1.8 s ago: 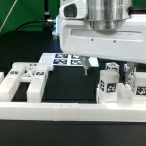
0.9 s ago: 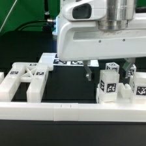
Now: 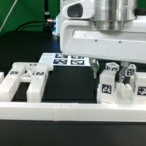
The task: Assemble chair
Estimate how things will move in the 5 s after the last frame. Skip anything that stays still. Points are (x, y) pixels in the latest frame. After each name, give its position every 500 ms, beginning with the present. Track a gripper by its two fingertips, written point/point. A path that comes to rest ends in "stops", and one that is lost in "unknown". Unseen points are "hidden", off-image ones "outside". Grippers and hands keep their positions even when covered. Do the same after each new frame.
white chair leg: (108, 87) (109, 87) (110, 88) (110, 88) (110, 88) (110, 88) (110, 88) (109, 88) (109, 88) (110, 88) (110, 88)
gripper: (102, 79)/(115, 81) (105, 78)/(115, 82) (101, 76)/(119, 84) (98, 78)/(127, 84) (95, 80)/(127, 82) (95, 81)/(125, 80) (102, 81)/(117, 81) (102, 80)/(116, 82) (102, 80)/(112, 84) (100, 78)/(114, 86) (93, 76)/(121, 84)

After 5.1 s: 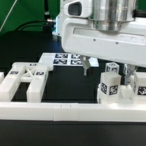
gripper: (92, 77)/(122, 84) (95, 79)/(128, 80) (97, 81)/(127, 79) (95, 83)/(122, 80) (102, 81)/(116, 82) (101, 80)/(115, 83) (102, 79)/(112, 84) (100, 78)/(114, 86) (94, 77)/(120, 86) (95, 80)/(126, 84) (94, 81)/(126, 83)

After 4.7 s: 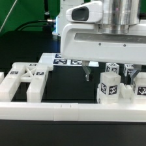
white chair leg: (110, 88) (109, 88) (109, 88) (109, 88) (106, 86) (103, 84) stops
white chair leg: (141, 89) (140, 89) (139, 89) (140, 89) (138, 88) (135, 87) stops
white chair seat: (122, 97) (121, 97) (120, 97) (121, 97) (119, 95) (117, 94) stops
gripper: (94, 81)/(126, 84) (92, 83)/(123, 82) (96, 84)/(120, 82) (102, 83)/(115, 82) (99, 80)/(113, 82) (96, 79)/(109, 82) (89, 69)/(119, 73) (88, 66)/(119, 70) (87, 62)/(115, 65) (86, 63)/(114, 66) (81, 77)/(108, 80)

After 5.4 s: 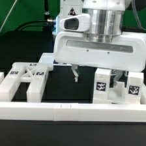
white chair leg: (102, 84) (102, 85) (103, 86) (101, 86) (97, 69) (86, 70) (74, 71) (66, 76) (62, 84) (66, 88) (67, 89)
white chair leg: (134, 87) (134, 87) (134, 86) (132, 84) (129, 67) (117, 69) (106, 70) (97, 76) (91, 85) (94, 89) (94, 90)
white chair seat: (117, 96) (116, 96) (115, 97) (112, 96) (109, 80) (100, 77) (90, 73) (82, 70) (78, 68) (81, 71) (82, 72)
gripper: (82, 83)/(109, 86) (82, 89)/(109, 93) (84, 91)/(106, 94) (89, 92)/(101, 94) (86, 78)/(98, 79) (83, 69)/(95, 70) (68, 59)/(79, 62) (66, 57)/(76, 61) (64, 59)/(75, 63) (61, 61)/(80, 67) (57, 60)/(81, 68)

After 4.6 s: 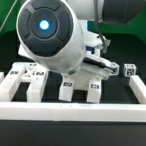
gripper: (60, 61)/(82, 68) (56, 58)/(80, 66) (55, 53)/(79, 62) (61, 57)/(87, 65) (46, 59)/(74, 62) (23, 65)/(51, 64) (20, 68)/(48, 67) (17, 77)/(46, 77) (20, 84)/(48, 84) (19, 92)/(46, 91) (20, 95)/(47, 95)

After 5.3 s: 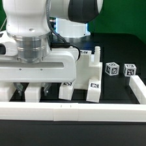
white chair backrest: (25, 80) (23, 76) (23, 58) (30, 48) (36, 39) (52, 37) (69, 38) (77, 39) (80, 40) (82, 41) (83, 43)
gripper: (21, 95)/(44, 95) (28, 95)/(40, 95) (28, 71)/(40, 70) (33, 51)/(46, 51) (36, 50)/(48, 50) (70, 42)/(82, 42) (81, 47)/(94, 47) (88, 48)/(100, 48) (88, 49)/(100, 50) (90, 49)/(103, 49) (91, 51)/(103, 51)

